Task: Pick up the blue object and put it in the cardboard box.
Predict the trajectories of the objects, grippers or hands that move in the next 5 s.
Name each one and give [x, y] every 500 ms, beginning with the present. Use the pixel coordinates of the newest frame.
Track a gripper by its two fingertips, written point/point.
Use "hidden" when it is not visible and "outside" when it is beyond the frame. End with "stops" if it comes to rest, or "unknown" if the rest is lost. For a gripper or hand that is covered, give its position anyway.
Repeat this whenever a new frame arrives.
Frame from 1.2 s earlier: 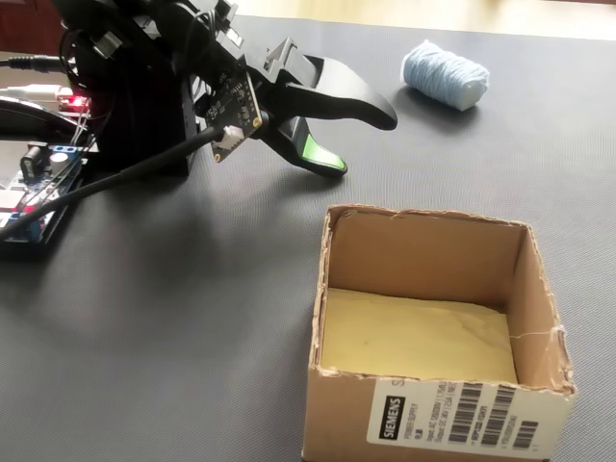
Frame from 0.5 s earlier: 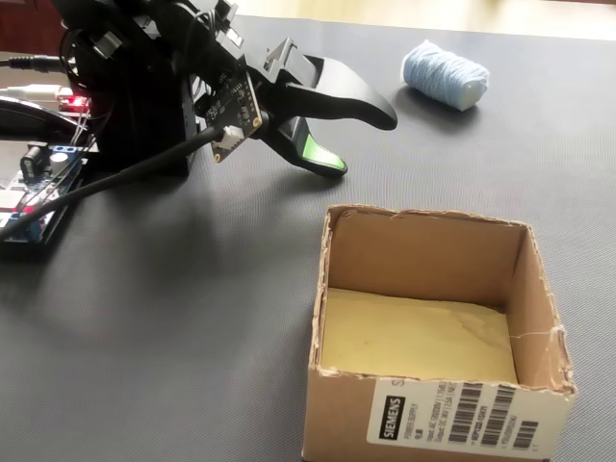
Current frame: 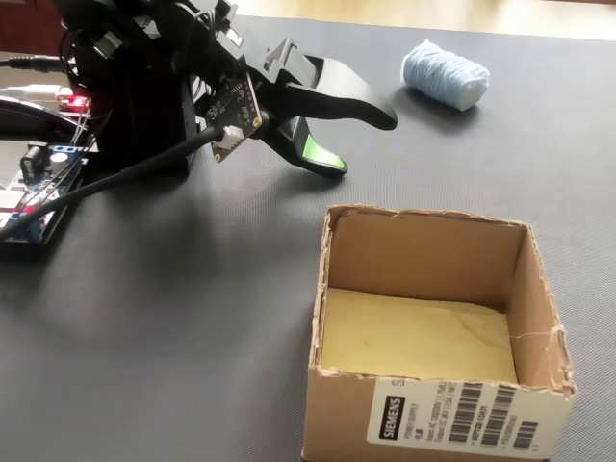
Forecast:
light blue yarn spool: [446, 76] [446, 76] [446, 76] [446, 76] [446, 76] [446, 76] [447, 75] [453, 72] [459, 68] [455, 65] [462, 59]
black gripper with green pad: [345, 170]/[394, 124] [345, 170]/[394, 124] [345, 170]/[394, 124] [343, 156]/[391, 106] [345, 118]/[391, 61] [367, 85]/[414, 29] [404, 84]/[457, 38] [436, 98]/[486, 64] [451, 97]/[489, 70] [447, 95]/[483, 68] [452, 98]/[488, 62]

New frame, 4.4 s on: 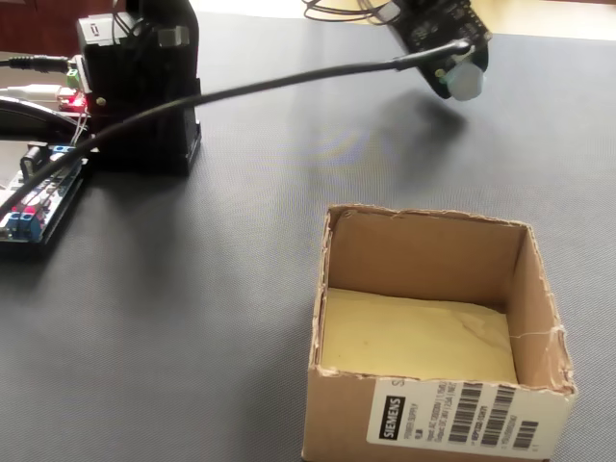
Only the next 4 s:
light blue yarn spool: [454, 65] [461, 60] [468, 54] [458, 142] [449, 230] [439, 318] [419, 329] [400, 340] [384, 348]
black gripper with green pad: [447, 94]/[482, 68] [451, 97]/[487, 63] [455, 100]/[492, 58] [437, 137]/[470, 93] [419, 175]/[448, 128] [400, 212]/[425, 164] [383, 196]/[416, 144] [365, 180]/[408, 125] [351, 167]/[400, 110]

